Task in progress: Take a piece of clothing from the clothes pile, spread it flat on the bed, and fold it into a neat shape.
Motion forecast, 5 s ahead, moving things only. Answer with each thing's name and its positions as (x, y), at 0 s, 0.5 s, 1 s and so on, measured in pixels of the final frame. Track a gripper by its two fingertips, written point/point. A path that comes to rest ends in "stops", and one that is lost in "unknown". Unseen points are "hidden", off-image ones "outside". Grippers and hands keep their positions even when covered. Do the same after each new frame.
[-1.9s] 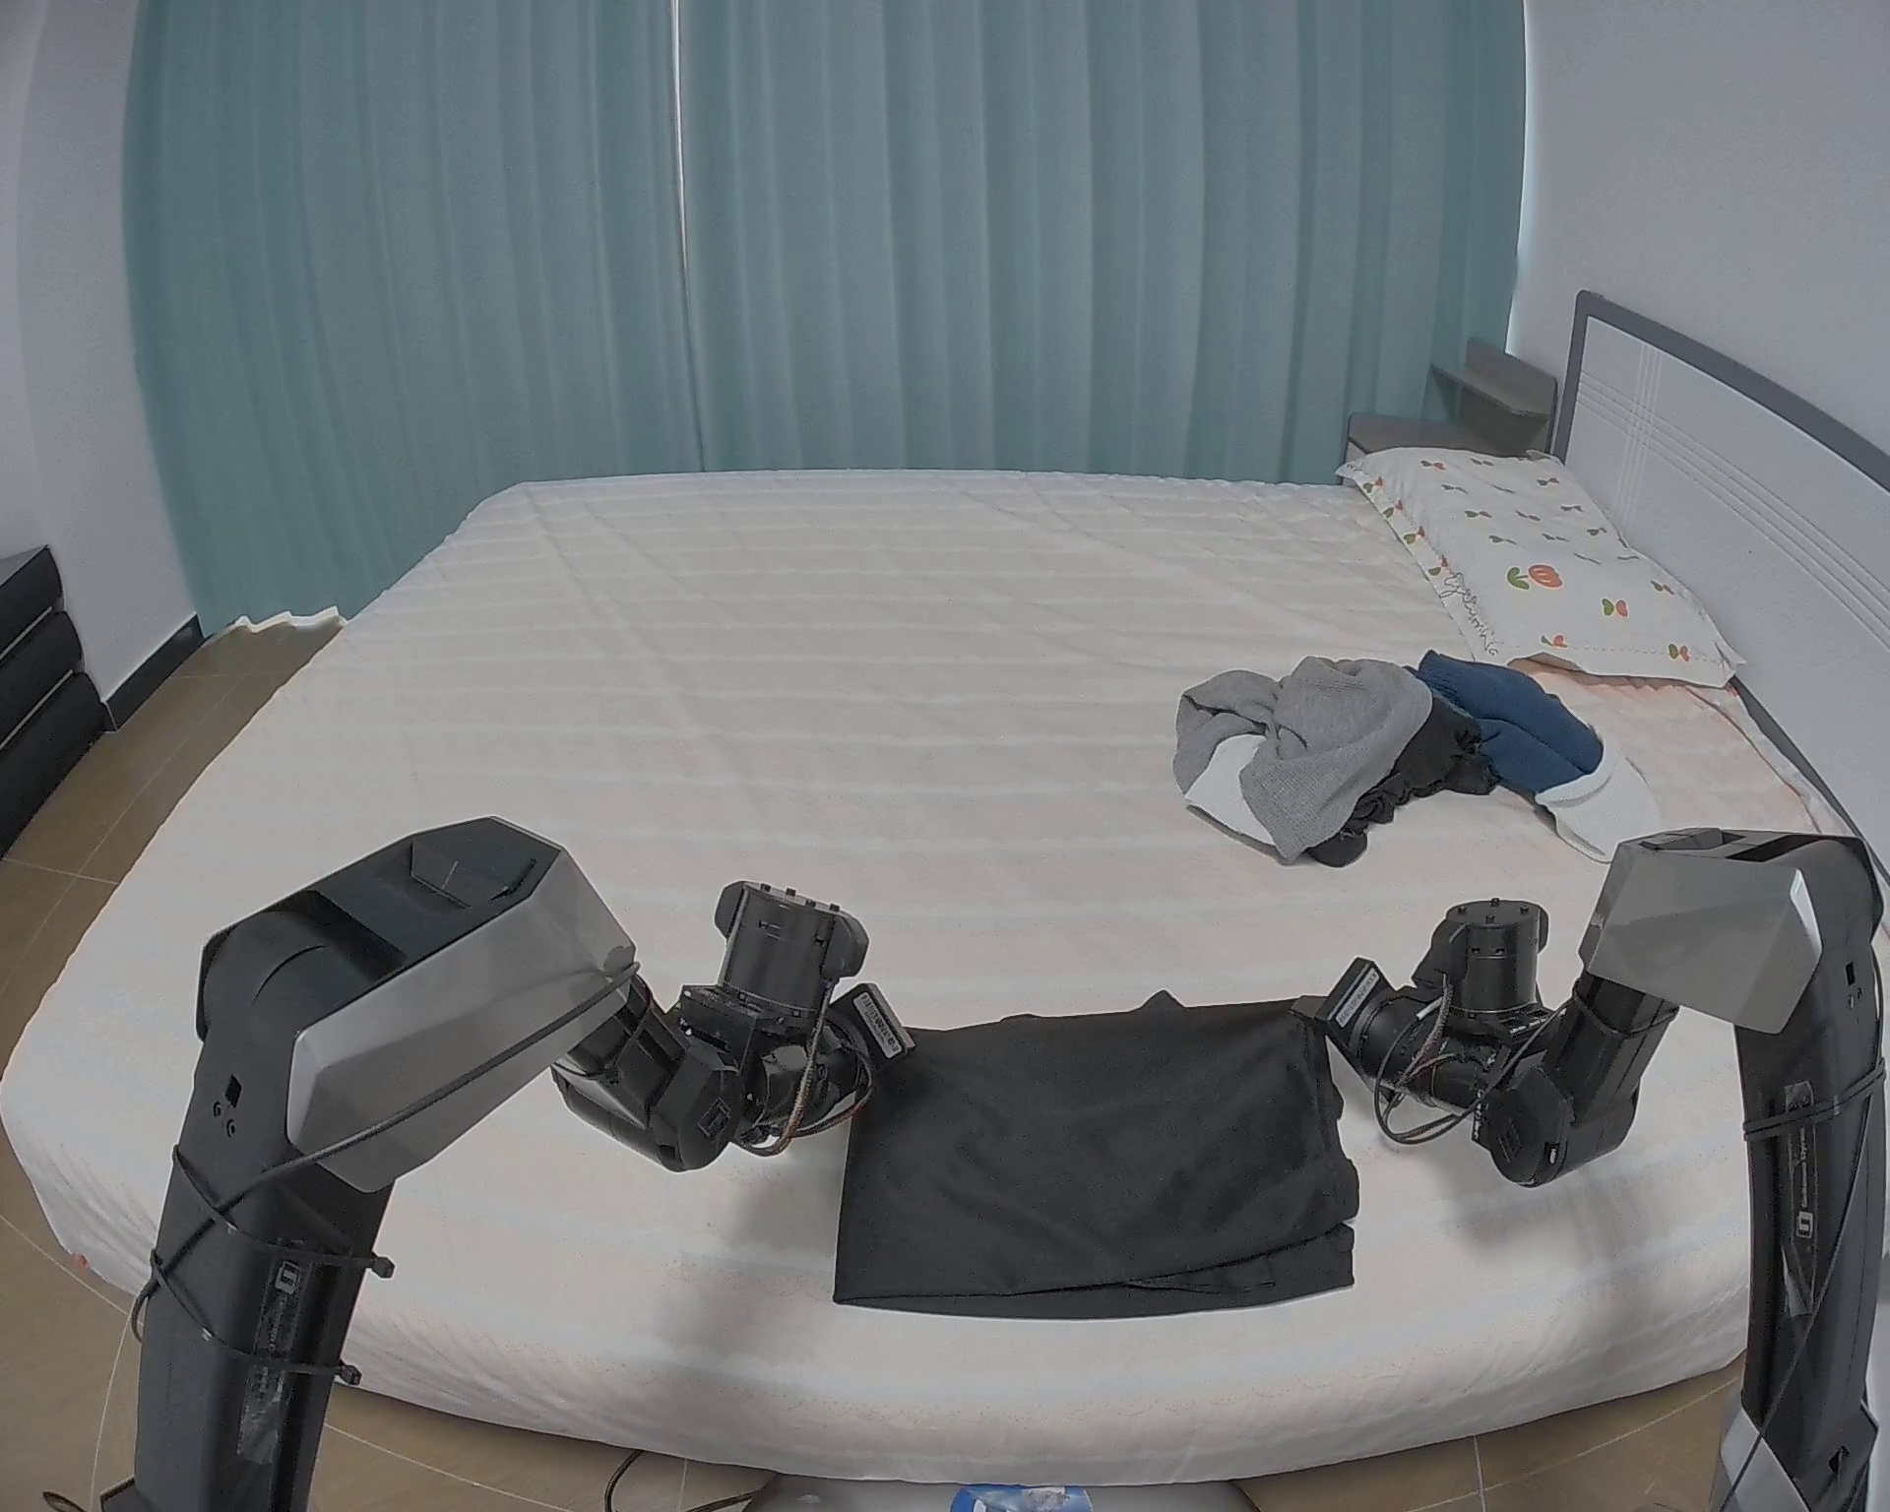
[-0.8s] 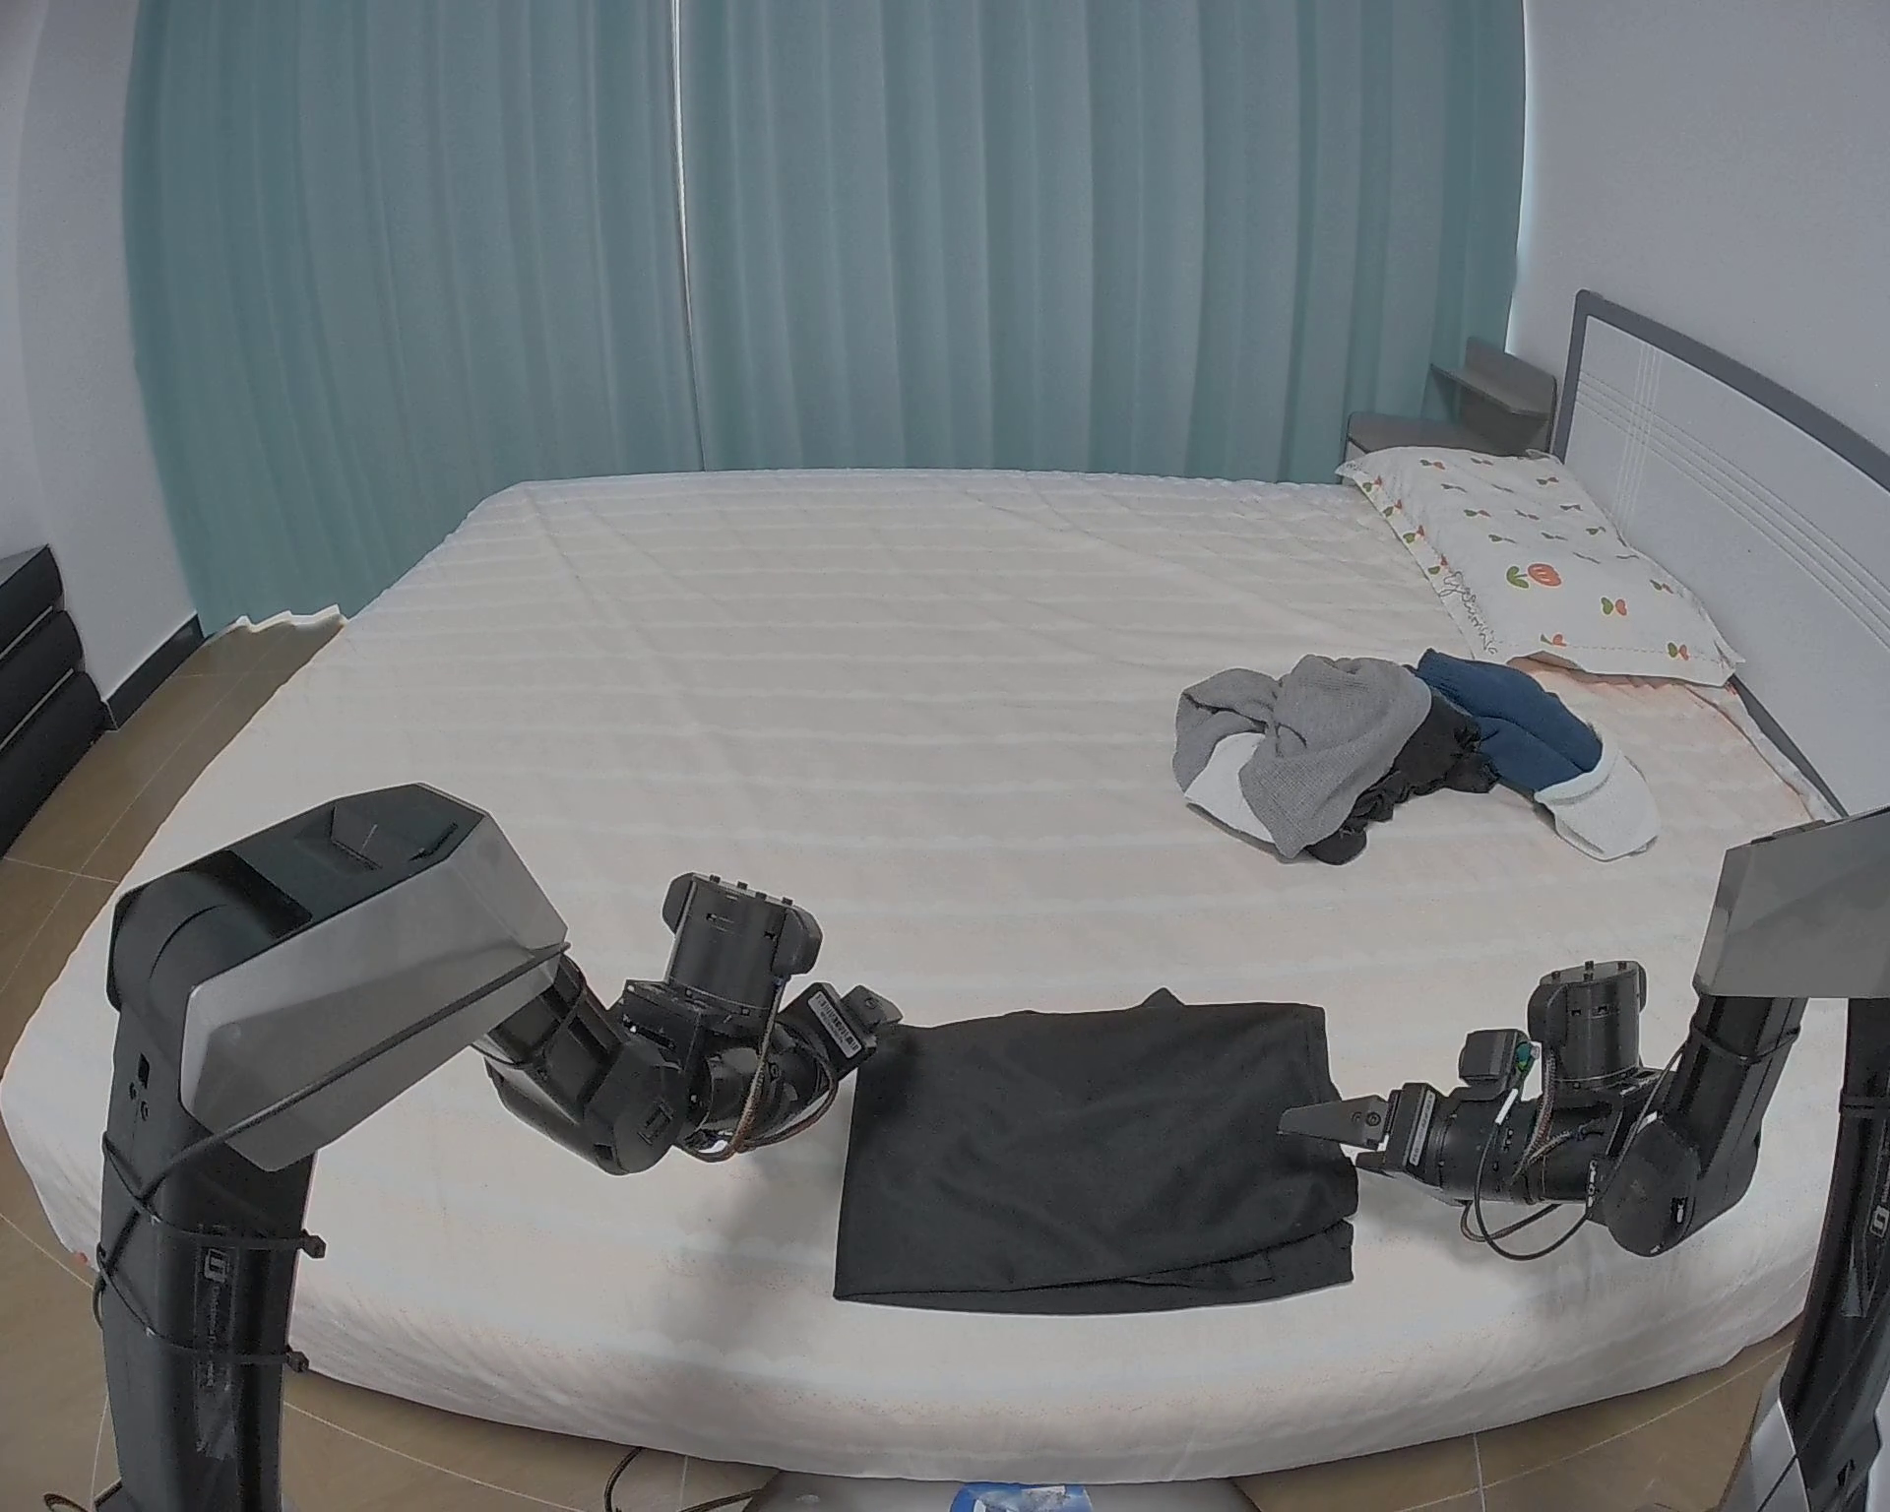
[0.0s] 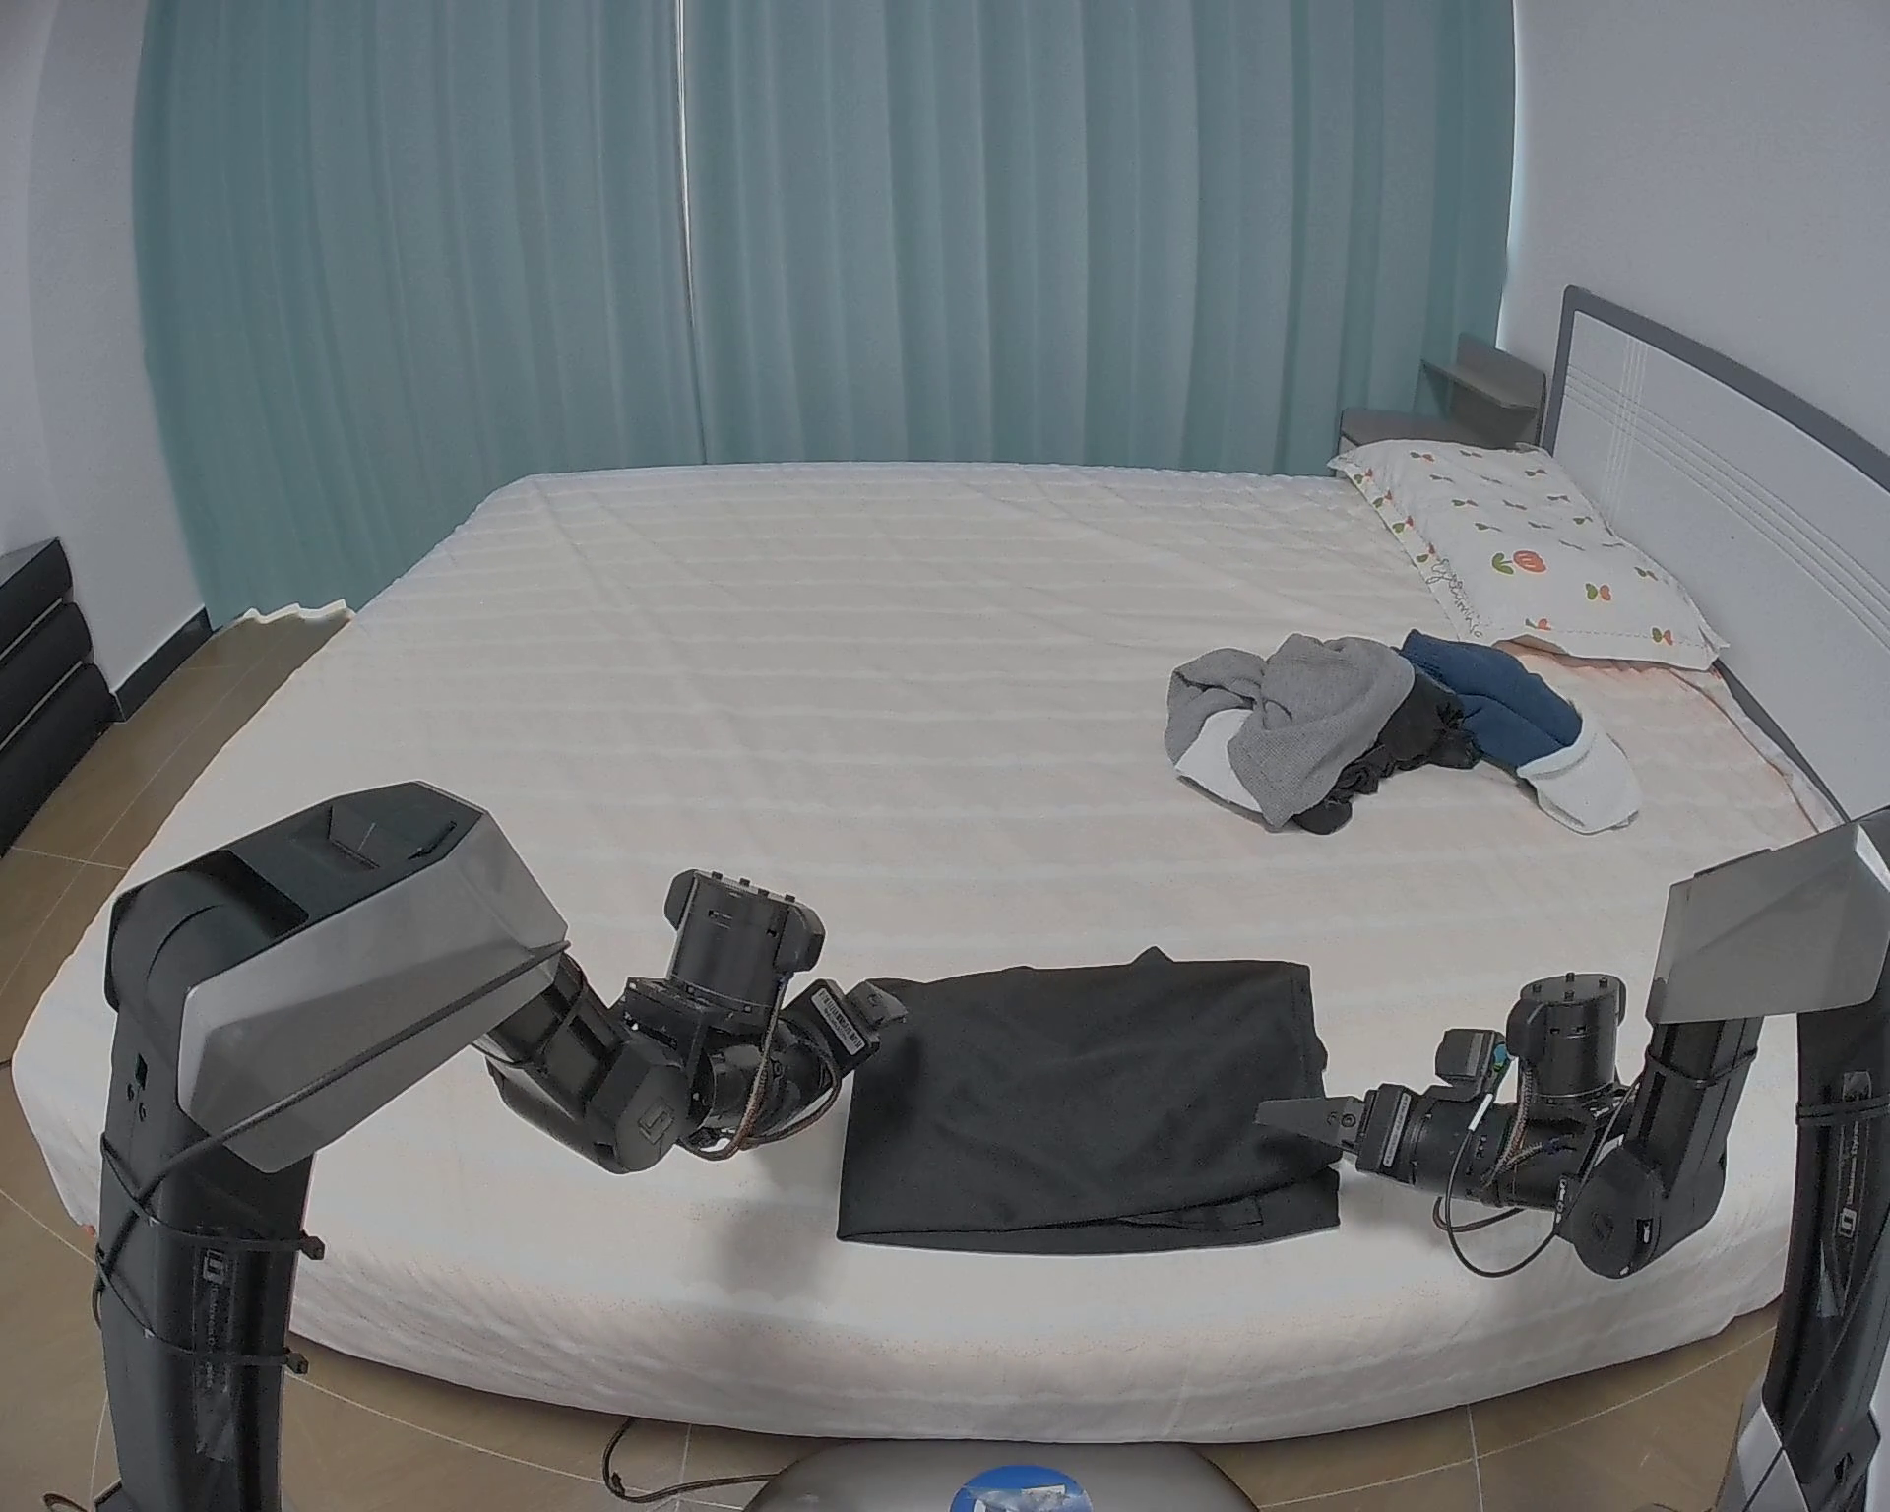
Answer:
robot's left gripper: (793, 1098)/(895, 1015) (793, 1099)/(895, 1017) (793, 1099)/(895, 1017) (794, 1098)/(896, 1016) (799, 1084)/(900, 1001) (817, 1079)/(925, 1010) (844, 1101)/(957, 1045) (865, 1104)/(954, 1062) (884, 1094)/(892, 1089) (874, 1093)/(883, 1089) (867, 1097)/(875, 1093)
robot's right gripper: (1267, 1096)/(1339, 1125) (1316, 1151)/(1320, 1152) (1344, 1162)/(1348, 1162) (1351, 1174)/(1355, 1174) (1316, 1144)/(1384, 1159) (1330, 1051)/(1387, 1098) (1323, 1058)/(1380, 1104) stops

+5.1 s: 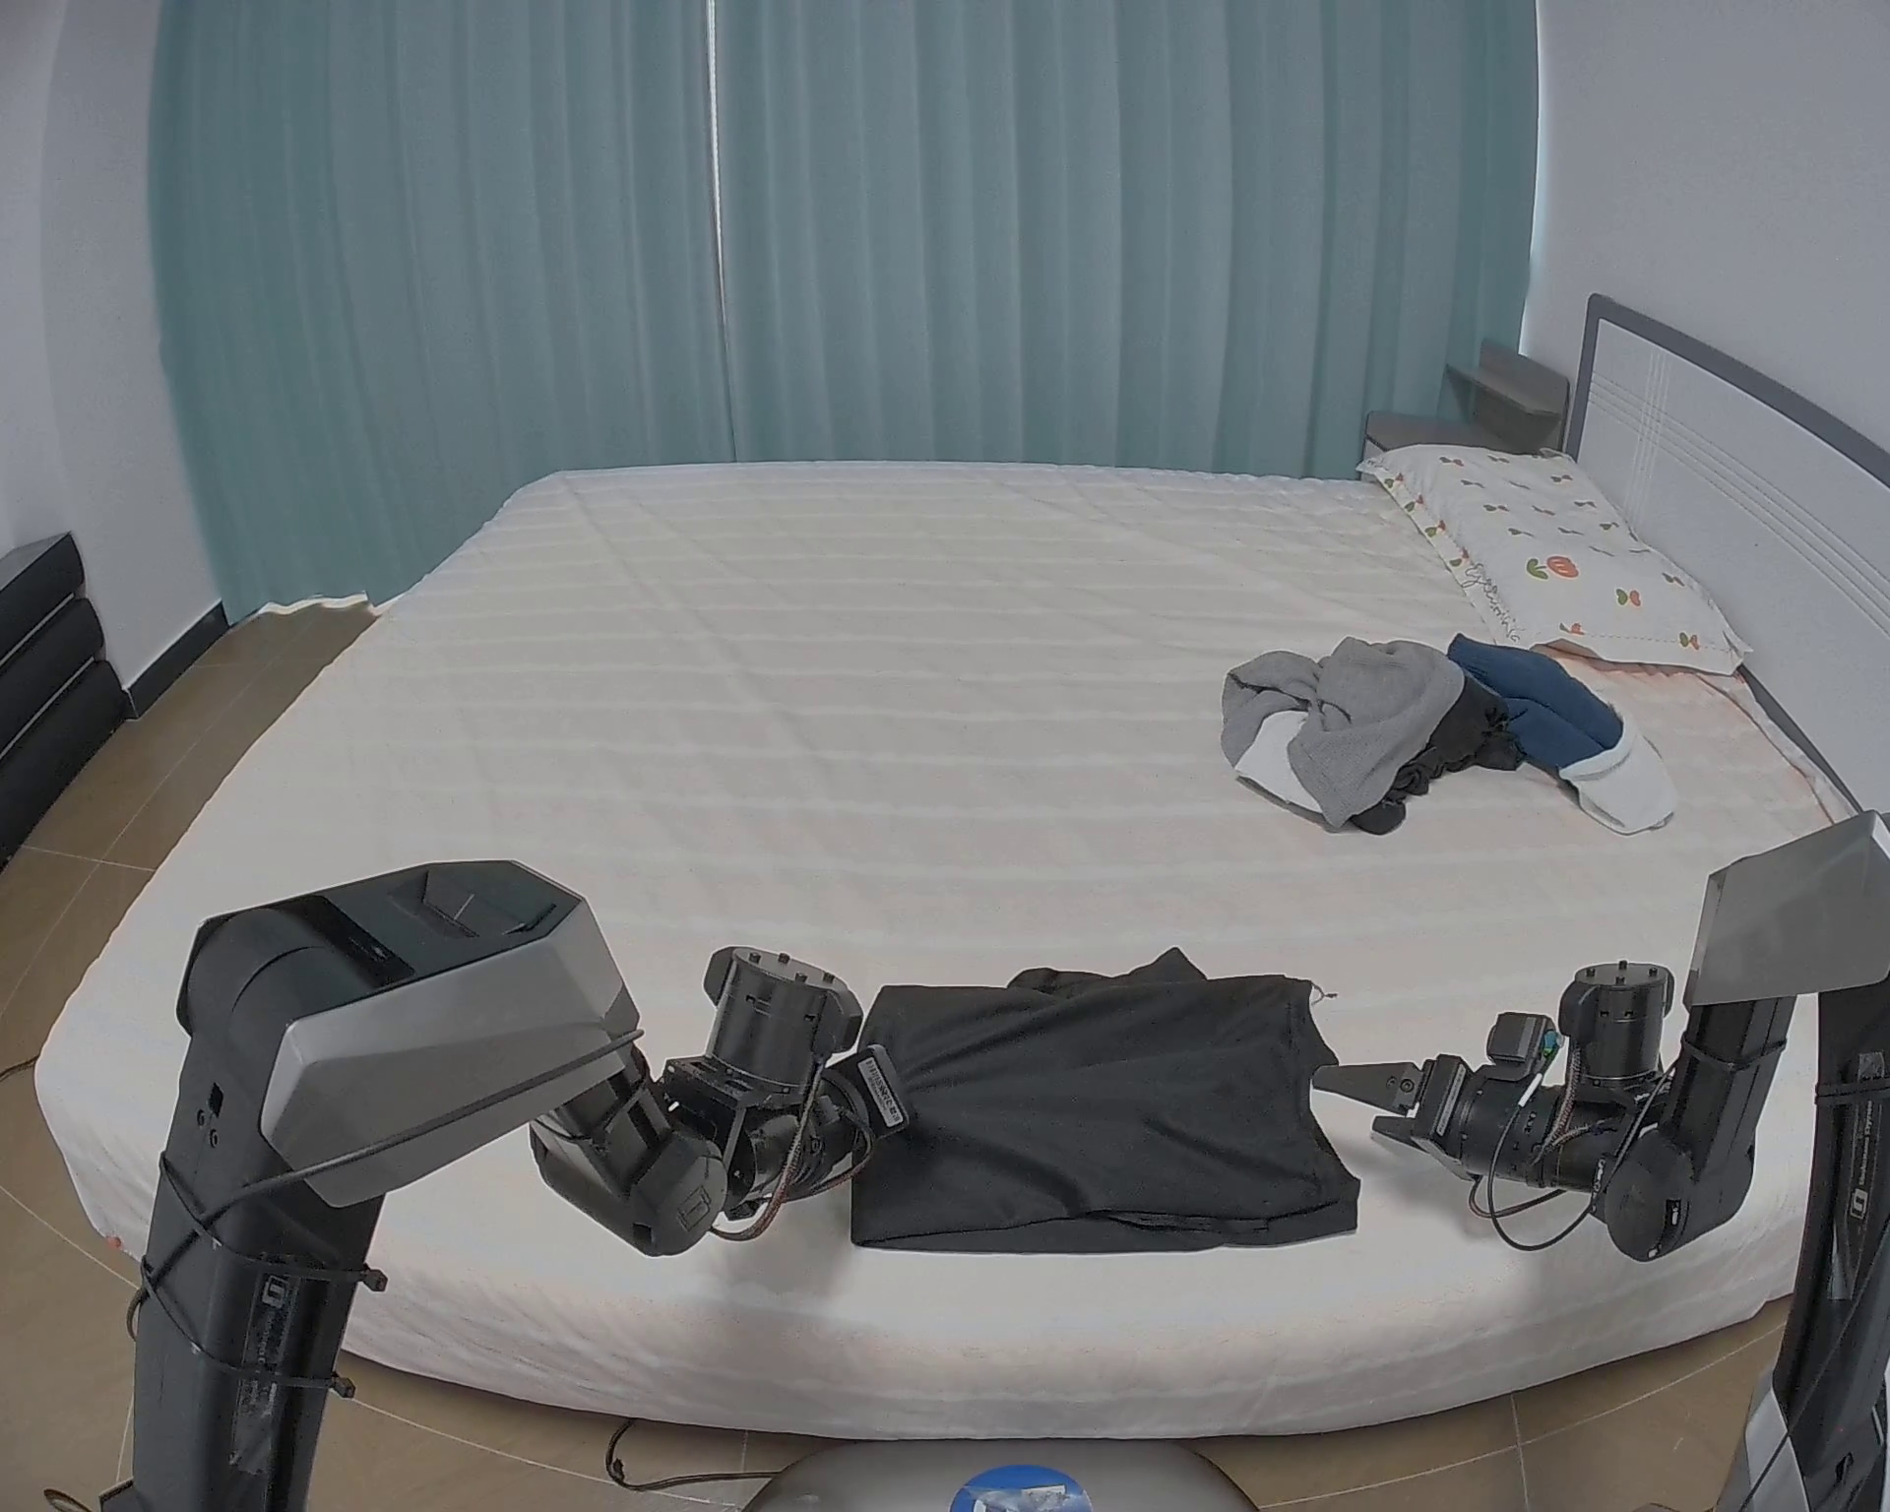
robot's left gripper: (865, 1098)/(873, 1094) (857, 1100)/(866, 1095) (850, 1106)/(859, 1102) (850, 1114)/(858, 1110) (834, 1136)/(886, 1111) (839, 1068)/(948, 998) (878, 1032)/(886, 1027) (844, 1042)/(856, 1034) (783, 1017)/(882, 931) (616, 853)/(729, 761) (315, 786)/(446, 690)
robot's right gripper: (1321, 1064)/(1378, 1110) (1323, 1063)/(1380, 1109) (1323, 1066)/(1380, 1112) (1323, 1066)/(1381, 1112) (1323, 1065)/(1381, 1111) (1323, 1063)/(1380, 1109) (1325, 1060)/(1382, 1106) (1328, 1037)/(1384, 1084) (1365, 975)/(1427, 1026) (1540, 848)/(1603, 893) (1739, 930)/(1805, 928)

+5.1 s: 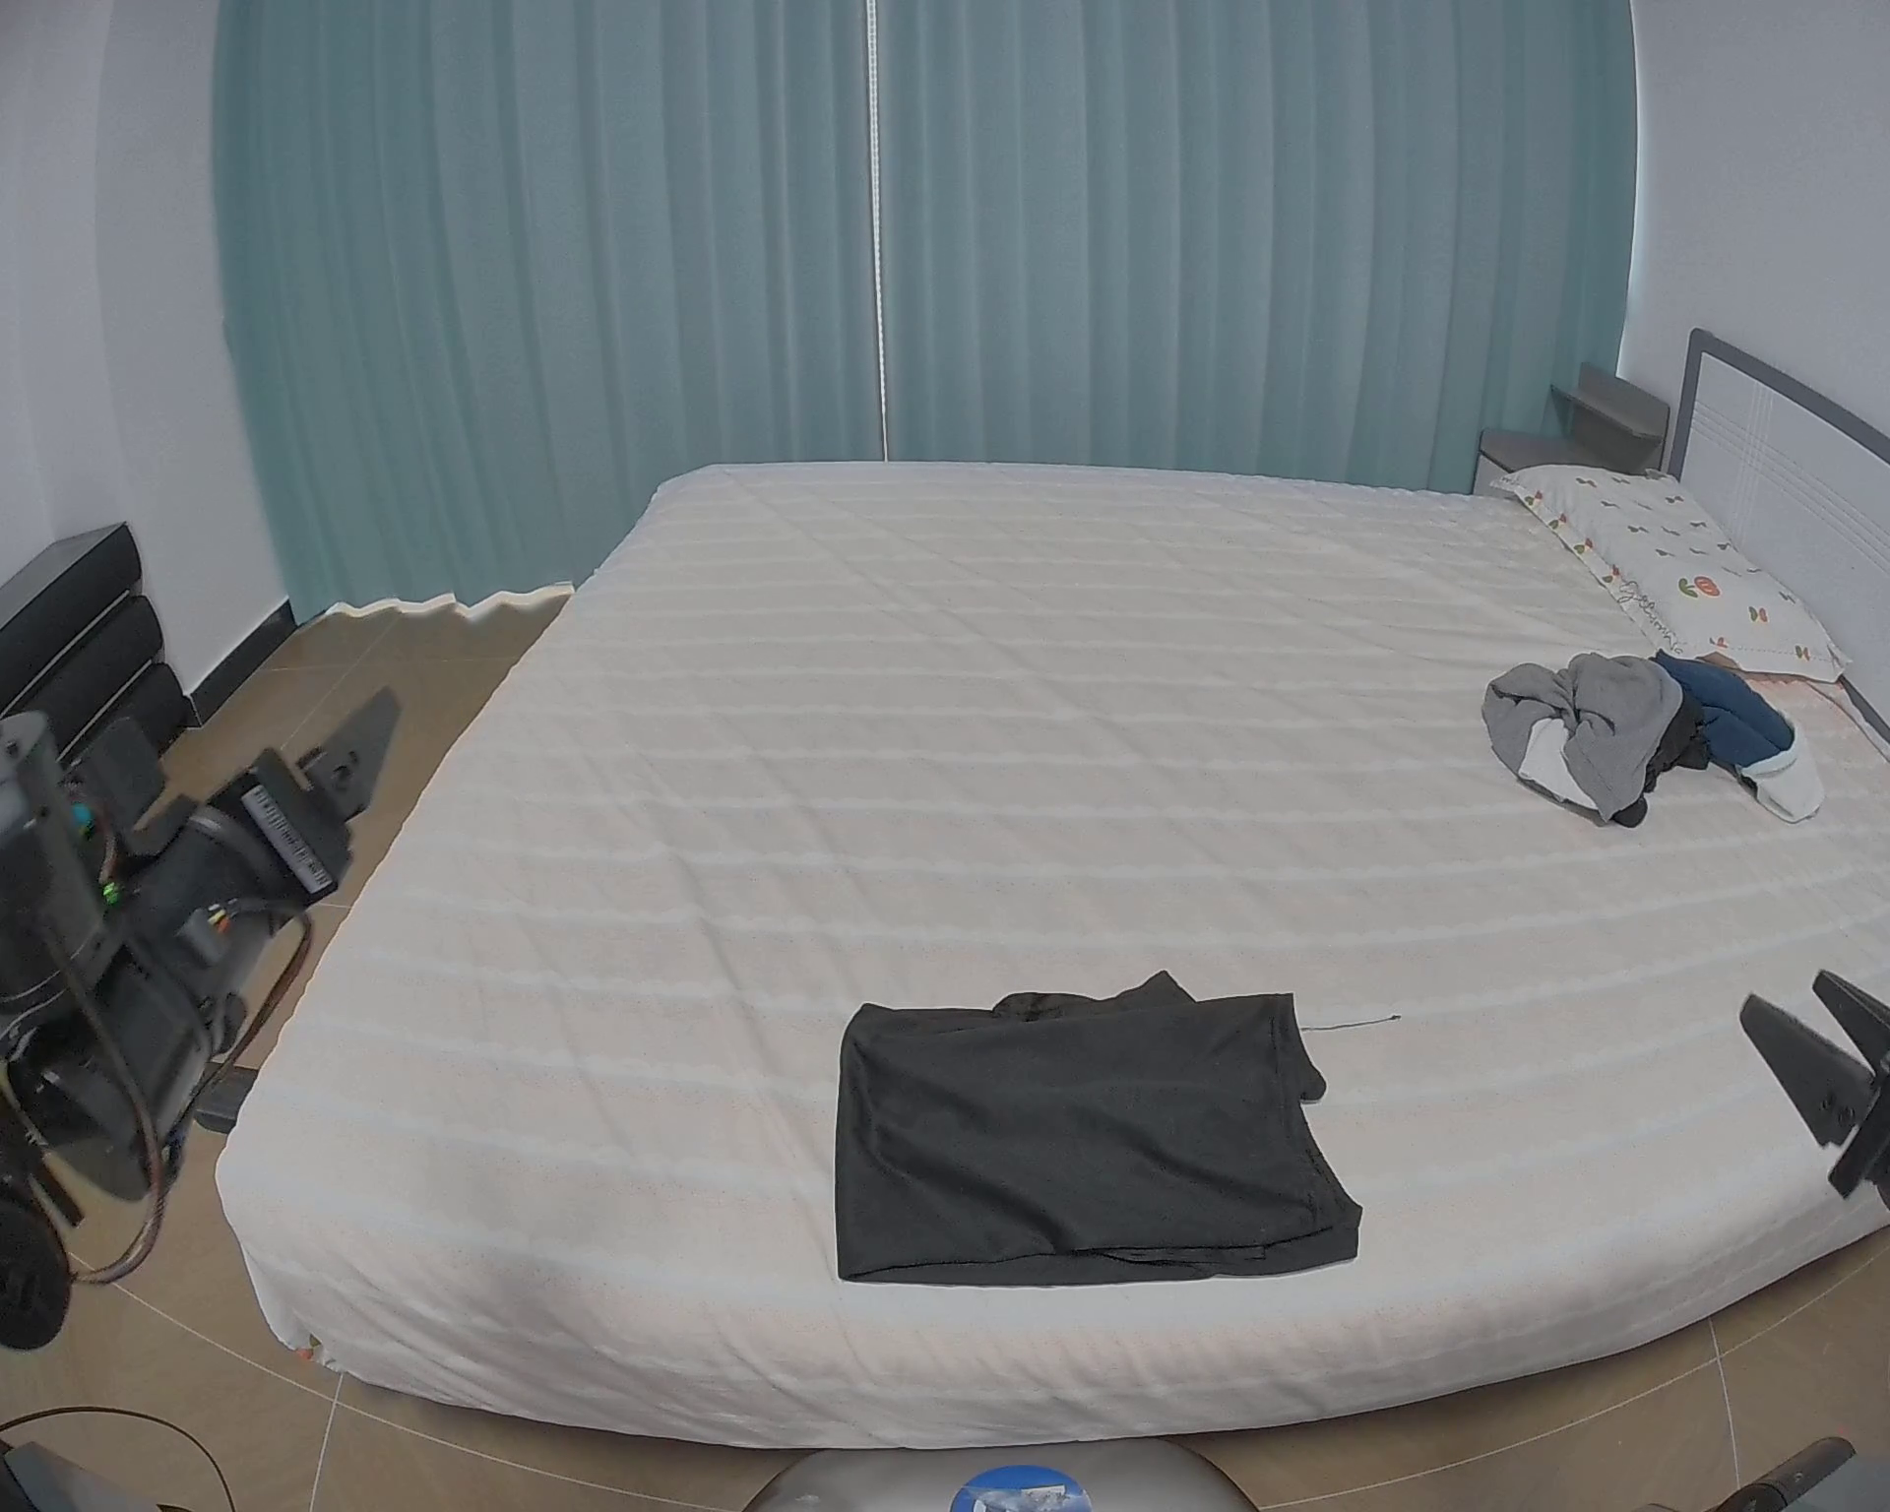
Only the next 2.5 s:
robot's left gripper: (252, 801)/(384, 708) outside/(51, 923) outside outside/(63, 1210) (92, 1258)/(224, 1332) (93, 1260)/(227, 1335)
robot's right gripper: (1758, 985)/(1824, 969) (1775, 1262)/(1857, 1150) (1786, 1285)/outside (1763, 1290)/(1884, 1172) (1776, 1271)/(1876, 1196) (1773, 1273)/(1874, 1204)

